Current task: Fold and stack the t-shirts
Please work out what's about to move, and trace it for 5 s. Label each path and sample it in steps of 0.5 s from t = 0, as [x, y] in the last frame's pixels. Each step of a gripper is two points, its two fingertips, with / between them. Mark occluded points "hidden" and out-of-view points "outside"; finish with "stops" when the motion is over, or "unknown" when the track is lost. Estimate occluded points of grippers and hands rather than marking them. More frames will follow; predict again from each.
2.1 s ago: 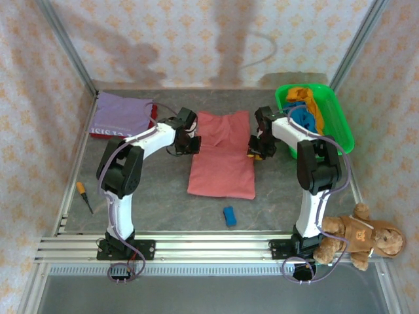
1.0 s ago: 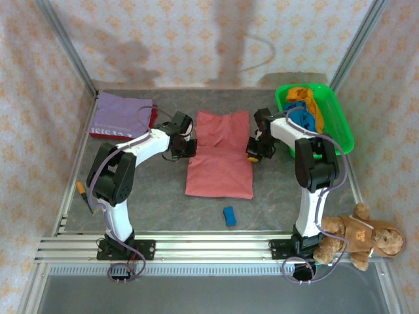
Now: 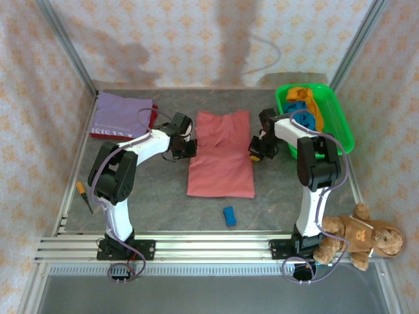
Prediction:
coral pink t-shirt: [222, 156] [222, 156] [222, 156] [222, 156] [221, 158] [221, 161] [221, 165] [223, 168] [222, 161] [221, 155] [220, 149]
robot's left gripper: [194, 154]/[194, 154] [185, 152]/[196, 150] [186, 179]/[197, 179] [184, 190]/[194, 189] [190, 193]/[192, 192] [188, 198]/[189, 198] [189, 196]/[189, 196] [189, 197]/[190, 197] [188, 160]/[188, 160] [191, 145]/[191, 145] [191, 135]/[191, 135]
robot's right gripper: [253, 158]/[253, 158] [253, 156]/[262, 160] [253, 190]/[262, 195] [250, 193]/[256, 196] [250, 194]/[250, 195] [253, 197]/[253, 197] [253, 198]/[253, 198] [255, 199]/[255, 199] [250, 166]/[250, 166] [248, 145]/[248, 145] [247, 137]/[247, 137]

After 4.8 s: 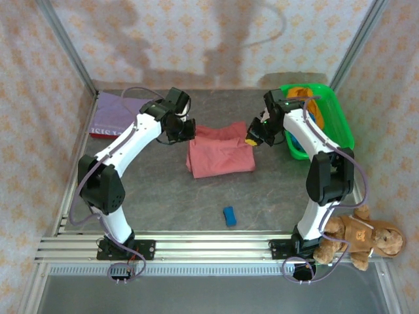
coral pink t-shirt: [221, 151] [220, 147] [220, 143] [221, 144] [220, 154] [219, 160] [215, 157] [211, 152] stops
robot's left gripper: [191, 138]/[191, 138] [191, 128]/[191, 128] [185, 124]/[195, 121] [195, 132]/[205, 128] [201, 158]/[211, 155] [197, 163]/[208, 160] [204, 152]/[214, 149] [200, 142]/[210, 137] [204, 143]/[213, 138] [179, 150]/[192, 145] [181, 165]/[190, 162]
robot's right gripper: [248, 142]/[248, 142] [244, 128]/[244, 128] [235, 117]/[246, 125] [237, 130]/[247, 139] [236, 155]/[247, 163] [232, 138]/[243, 146] [236, 130]/[244, 140] [237, 126]/[246, 136] [226, 149]/[235, 159] [228, 152]/[239, 161] [228, 152]/[239, 161]

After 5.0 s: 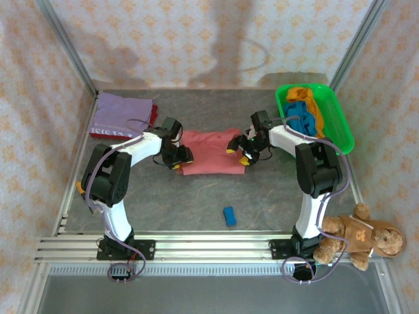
robot's left gripper: [180, 165]/[190, 161] [186, 161]/[190, 159] [191, 154]/[195, 152] [180, 161]/[189, 157] [185, 163]/[189, 162] [187, 157]/[191, 155] [196, 155]/[196, 154] [199, 162]/[199, 161] [191, 166]/[192, 164] [178, 171]/[184, 166] [181, 171]/[190, 165]

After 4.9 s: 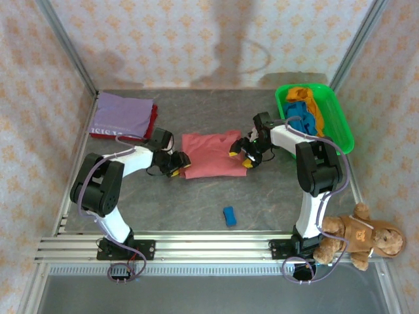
coral pink t-shirt: [213, 154] [213, 154] [215, 154] [217, 154] [213, 149] [205, 141] [188, 124] [172, 109] [161, 103] [150, 98] [140, 101]
robot's left gripper: [180, 171]/[189, 165] [183, 170]/[190, 164] [190, 165]/[200, 160] [195, 164]/[200, 162] [193, 154]/[194, 154] [182, 133]/[183, 133] [164, 106]/[165, 106] [158, 96]/[159, 96] [145, 87]/[145, 87] [134, 85]/[135, 85] [125, 88]/[126, 88]
robot's right gripper: [231, 155]/[243, 164] [231, 156]/[243, 164] [231, 156]/[243, 164] [232, 155]/[243, 164] [235, 146]/[249, 157] [238, 149]/[254, 161] [239, 148]/[256, 161] [239, 148]/[256, 160] [240, 148]/[257, 160] [240, 146]/[257, 158] [239, 143]/[256, 156]

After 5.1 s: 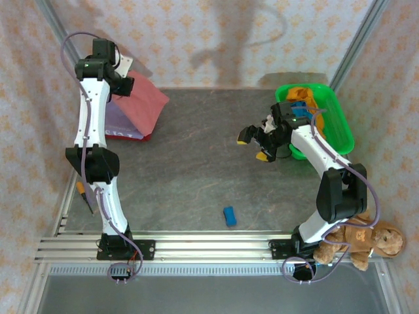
coral pink t-shirt: [139, 102] [135, 106] [132, 111] [130, 115] [128, 118] [126, 118] [124, 118] [122, 117] stops
robot's left gripper: [124, 89]/[125, 90] [119, 93]/[119, 94] [112, 99]/[112, 99] [109, 105]/[110, 105] [106, 109]/[106, 110] [104, 110]/[106, 112] [85, 102]/[104, 116] [87, 97]/[107, 111] [103, 102]/[126, 105] [95, 120]/[115, 115] [86, 90]/[107, 84]

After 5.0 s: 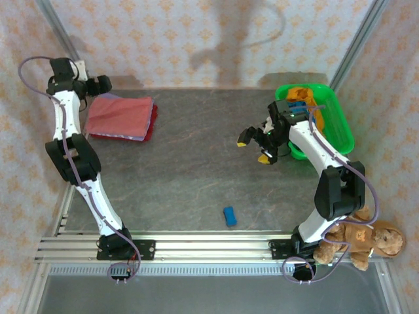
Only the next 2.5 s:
robot's left gripper: [87, 91]/[107, 85] [102, 109]/[118, 99] [99, 88]/[116, 77] [104, 115]/[129, 111] [111, 154]/[133, 148] [120, 150]/[143, 146]
robot's right gripper: [240, 146]/[258, 159] [241, 144]/[259, 157] [250, 144]/[269, 157] [275, 146]/[298, 151] [286, 139]/[309, 145] [293, 135]/[315, 142]

